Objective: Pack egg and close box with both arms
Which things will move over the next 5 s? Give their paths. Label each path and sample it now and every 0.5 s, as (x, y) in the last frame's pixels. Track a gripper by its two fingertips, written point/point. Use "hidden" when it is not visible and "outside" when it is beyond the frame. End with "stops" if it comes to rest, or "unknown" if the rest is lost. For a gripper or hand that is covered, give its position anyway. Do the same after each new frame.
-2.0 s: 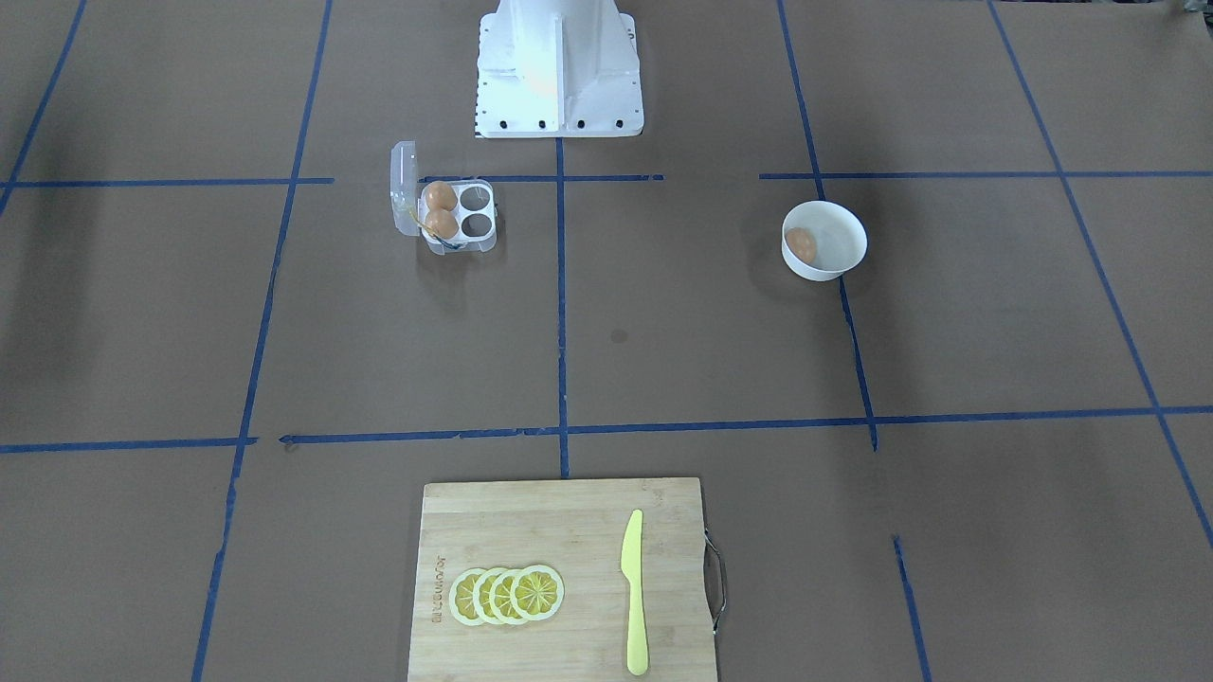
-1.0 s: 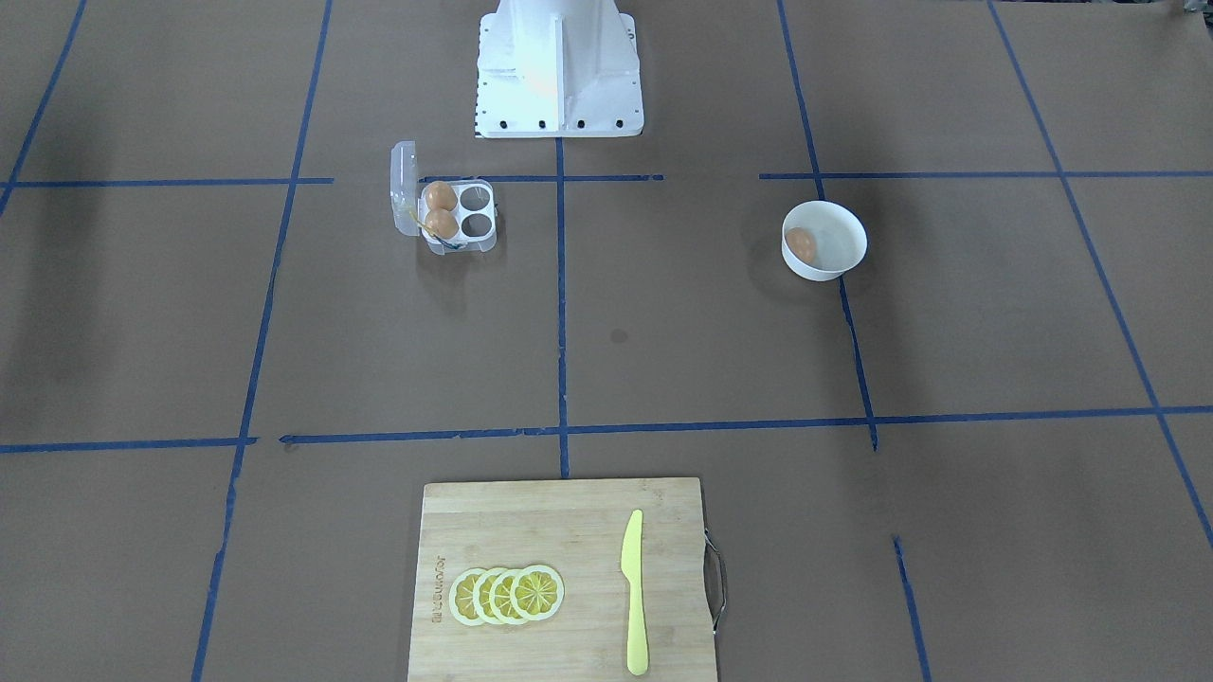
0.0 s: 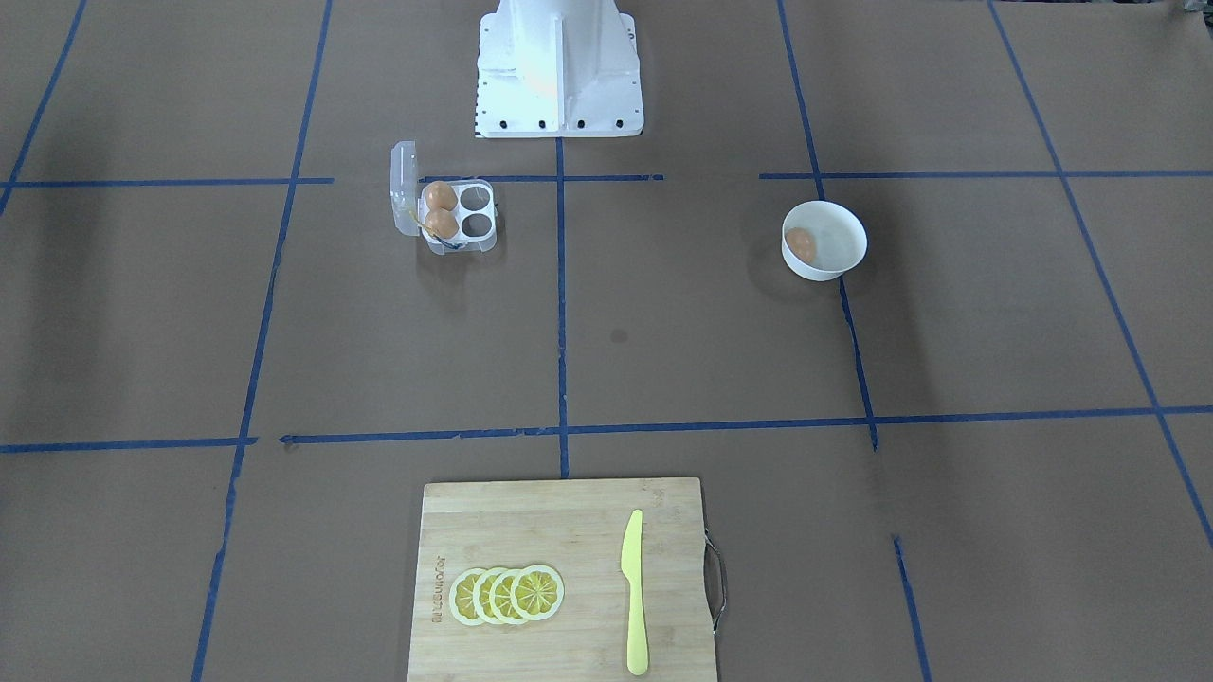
brown egg: (802, 244) (802, 244) (802, 244) (802, 245) (803, 246) (805, 247) (815, 250) (809, 249) (817, 251) (833, 254) (848, 258)
robot's left gripper: outside outside/(1145, 265) (1010, 271)/(955, 252) (903, 259)/(857, 253) (863, 247)/(820, 247) (839, 242)/(797, 241) (831, 247)/(790, 246) (828, 250)/(787, 249) (829, 253)/(789, 253) (823, 257)/(795, 256) (848, 266)/(817, 260)

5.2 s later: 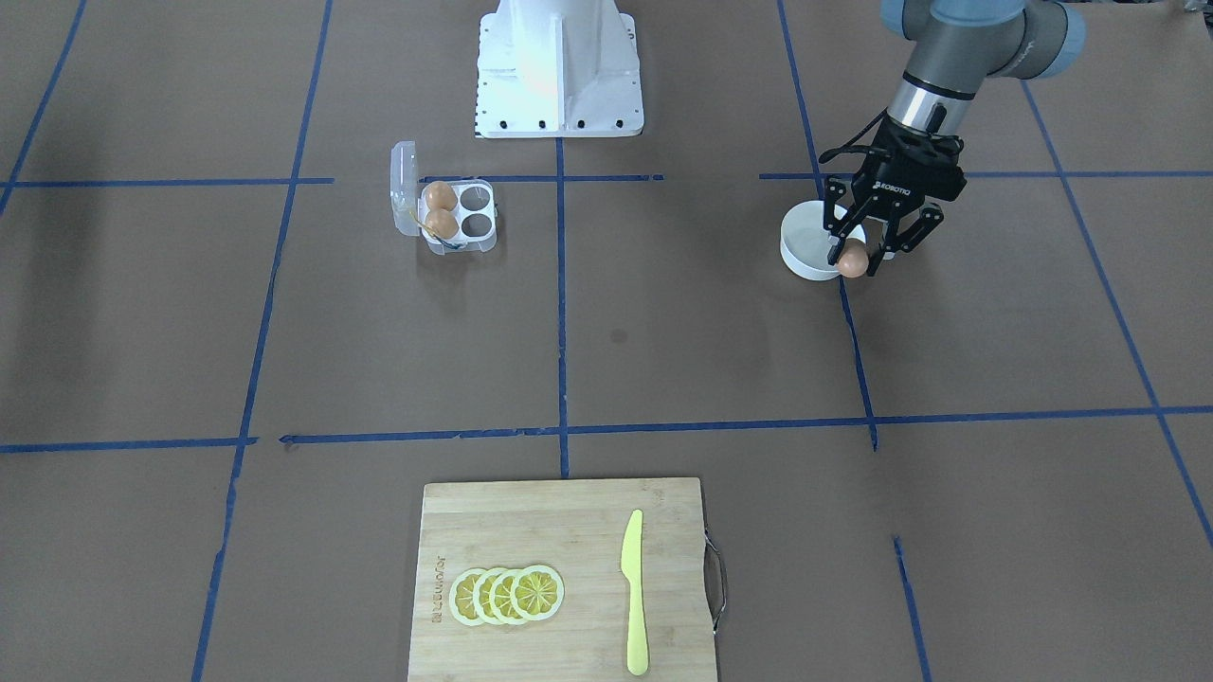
brown egg: (853, 260) (782, 262) (693, 252) (574, 220) (503, 206) (488, 213) (474, 220) stops
robot's left gripper: (868, 275)/(834, 266) (821, 279)/(786, 258) (685, 276)/(656, 250) (546, 235)/(532, 210) (456, 212)/(447, 188) (434, 210)/(425, 186) (438, 214)/(428, 188) (445, 219)/(430, 180) (469, 241)/(449, 199) (542, 275)/(516, 230) (788, 343)/(727, 292)

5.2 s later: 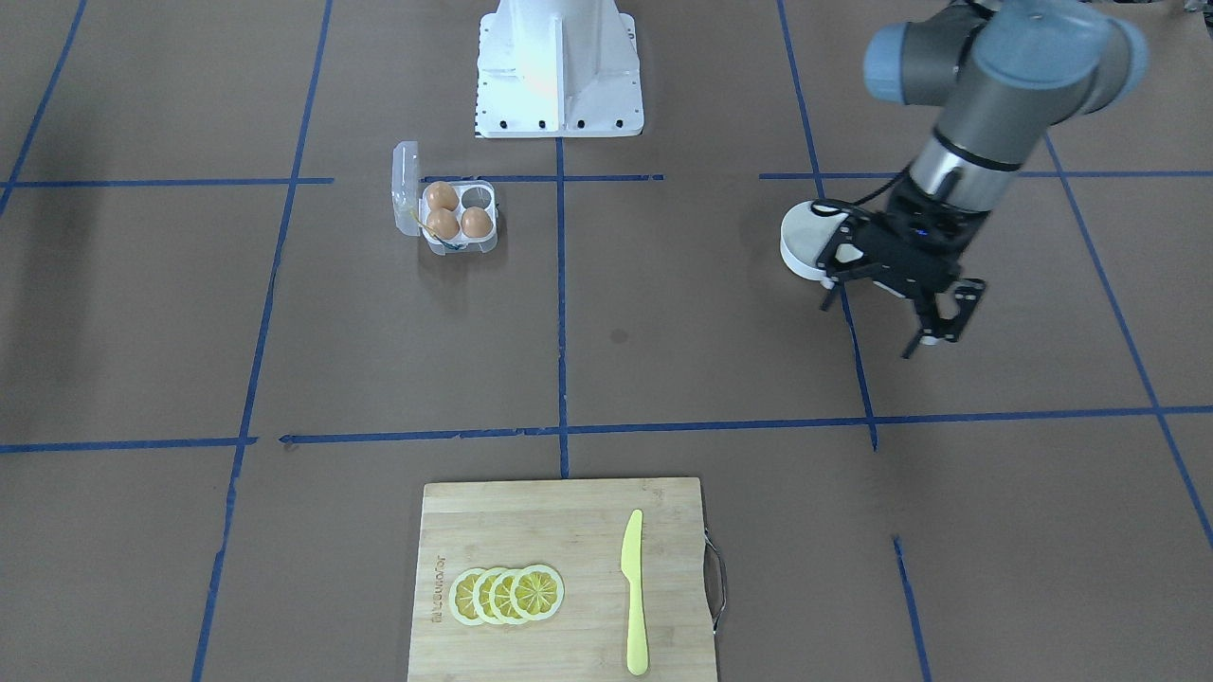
robot's left gripper: (893, 356)/(820, 311) (1211, 340)/(1114, 322) outside outside outside stops
robot's right gripper: outside outside outside outside (170, 230)/(153, 233) (343, 201)/(327, 204) (434, 200)/(419, 204) (389, 229)/(371, 231) (242, 270)/(219, 272) outside outside

